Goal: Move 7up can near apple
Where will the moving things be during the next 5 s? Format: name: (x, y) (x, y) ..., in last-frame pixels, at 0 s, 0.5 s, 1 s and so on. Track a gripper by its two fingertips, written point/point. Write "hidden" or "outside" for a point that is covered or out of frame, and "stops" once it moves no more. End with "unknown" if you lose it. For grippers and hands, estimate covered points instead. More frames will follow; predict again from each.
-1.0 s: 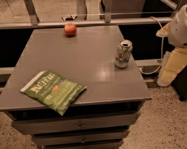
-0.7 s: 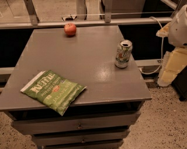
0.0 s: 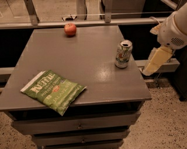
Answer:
7up soda can: (123, 54) (123, 54) (123, 54) (123, 54) (124, 50) (123, 46) (122, 47) (108, 42) (94, 34) (87, 29) (83, 27)
robot gripper with yellow fingers: (146, 73)/(151, 31) (138, 68)/(149, 32) (130, 64)/(144, 35) (122, 61)/(137, 38) (119, 54)/(130, 38) (118, 48)/(126, 38) (116, 48)/(124, 38) (103, 43)/(110, 33) (89, 35)/(96, 26) (82, 30)/(89, 22) (77, 29)/(84, 21)

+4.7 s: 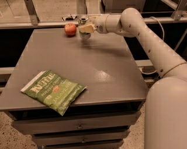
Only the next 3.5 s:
7up soda can: (84, 28) (82, 27) (81, 28) stops
robot gripper with yellow fingers: (79, 29)/(86, 21) (77, 29)/(83, 21) (75, 29)/(82, 22) (75, 30)/(83, 22) (74, 32)/(87, 20) (74, 34)/(91, 19) (84, 35)/(102, 18) (95, 36)/(112, 18)

